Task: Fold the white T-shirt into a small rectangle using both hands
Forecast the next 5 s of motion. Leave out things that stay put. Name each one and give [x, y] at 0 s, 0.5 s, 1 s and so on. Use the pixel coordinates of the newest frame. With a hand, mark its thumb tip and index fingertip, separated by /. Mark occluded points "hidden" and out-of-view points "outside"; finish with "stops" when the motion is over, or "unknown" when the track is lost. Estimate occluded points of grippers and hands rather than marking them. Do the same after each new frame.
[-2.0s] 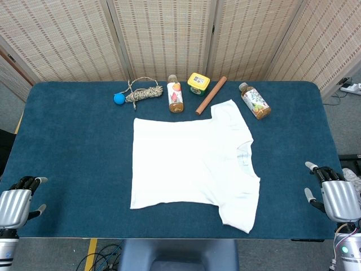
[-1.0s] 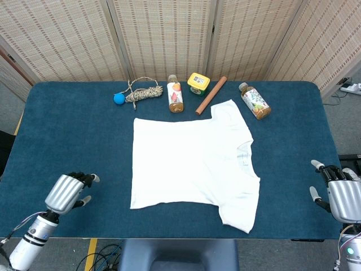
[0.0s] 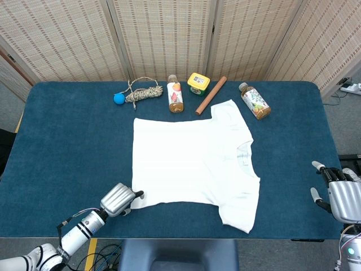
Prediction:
left hand: [129, 211]/[142, 197] [133, 211]/[146, 197] [135, 208]/[145, 196] [137, 203]/[144, 195] [137, 199]/[143, 193] [135, 197]/[140, 191] [134, 197]/[139, 191] [133, 197]/[137, 191] stops
right hand: [312, 189]/[313, 163] [315, 190]/[316, 164] [316, 191]/[318, 164] [315, 190]/[317, 164] [308, 189]/[308, 164] [287, 197]/[284, 177] [266, 210]/[262, 197] [261, 212]/[255, 197] [256, 210]/[251, 197] stops

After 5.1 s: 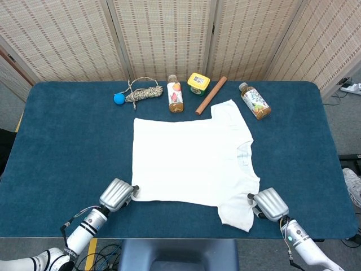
white T-shirt: [197, 164] [197, 164] [196, 163] [193, 164] [188, 172] [184, 185] [181, 200] [180, 201] [181, 190] [182, 185] [182, 183]
left hand: [131, 198]/[136, 191] [131, 197]/[135, 191] [127, 194]/[131, 188] [118, 197]/[121, 190] [109, 205]/[112, 199] [100, 218]/[103, 212] [92, 236]/[95, 230] [93, 233]/[96, 226] [106, 210]/[109, 204] [117, 189]/[121, 183] [121, 175]/[125, 169]
right hand: [254, 209]/[250, 200] [250, 207]/[247, 200] [248, 204]/[246, 198] [250, 208]/[249, 201] [256, 215]/[255, 208] [263, 226]/[262, 219] [271, 243]/[270, 236] [270, 242]/[269, 235] [265, 222]/[265, 215] [259, 203]/[259, 197] [255, 193]/[254, 187]

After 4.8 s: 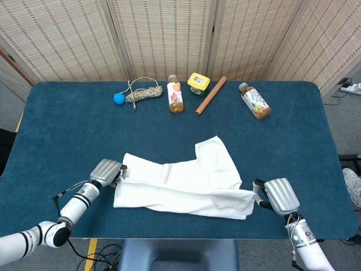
left hand: [121, 178]/[124, 173] [121, 169]/[126, 164] [120, 162]/[123, 157] [119, 163]/[123, 152] [116, 164]/[122, 141] [113, 163]/[119, 137] [110, 162]/[115, 135] [107, 161]/[112, 134] [105, 162]/[109, 135] [101, 163]/[104, 135] [98, 162]/[101, 135]
right hand: [256, 196]/[255, 190] [253, 188]/[253, 182] [251, 182]/[251, 176] [247, 179]/[245, 171] [243, 175]/[240, 165] [239, 170]/[237, 159] [239, 165]/[237, 140] [235, 171]/[232, 148] [238, 185]/[234, 172] [234, 182]/[230, 172] [232, 175]/[228, 166]

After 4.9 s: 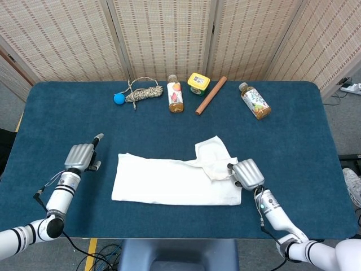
left hand: [99, 163]/[102, 135] [93, 162]/[95, 134] [91, 163]/[93, 135] [89, 163]/[92, 135] [88, 164]/[90, 136] [86, 165]/[88, 136] [86, 165]/[88, 137] [87, 165]/[88, 136] stops
right hand: [232, 179]/[229, 170] [228, 159]/[226, 150] [225, 149]/[224, 141] [223, 143]/[219, 130] [221, 146]/[217, 128] [219, 148]/[214, 132] [218, 147]/[215, 136] [219, 146]/[217, 138] [222, 152]/[219, 144] [226, 169]/[221, 160] [230, 182]/[222, 169]

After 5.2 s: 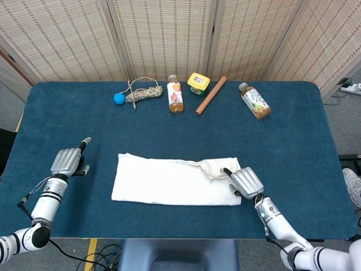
left hand: [88, 167]/[91, 138] [89, 167]/[92, 138] [87, 164]/[90, 136] [94, 171]/[103, 149] [102, 173]/[114, 157] [110, 175]/[122, 162] [116, 177]/[129, 165] [118, 178]/[132, 166] [120, 178]/[133, 166] [121, 178]/[134, 166] [122, 175]/[133, 166]
right hand: [231, 186]/[222, 171] [236, 192]/[227, 176] [237, 185]/[229, 167] [254, 172]/[247, 152] [265, 168]/[259, 147] [269, 170]/[263, 149] [271, 170]/[267, 150] [273, 170]/[269, 149] stops

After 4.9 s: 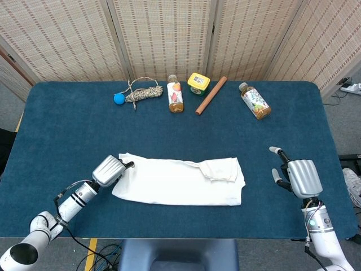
white T-shirt: [178, 181] [178, 181] [178, 181] [177, 181] [176, 181] [161, 182] [131, 182] [125, 182] [139, 182] [147, 181] [150, 182]
left hand: [122, 176]/[134, 166] [125, 174]/[132, 168] [126, 176]/[132, 171] [123, 178]/[128, 173] [112, 178]/[117, 172] [91, 178]/[97, 171] [60, 179]/[65, 172] [59, 178]/[63, 171] [98, 176]/[103, 168] [132, 174]/[138, 165] [153, 179]/[158, 171]
right hand: [274, 169]/[270, 148] [274, 170]/[270, 148] [274, 169]/[271, 148] [275, 168]/[272, 147] [273, 170]/[270, 148] [271, 170]/[268, 148] [269, 171]/[265, 148] [269, 171]/[265, 148] [274, 171]/[272, 148] [282, 172]/[281, 149] [287, 173]/[286, 150]

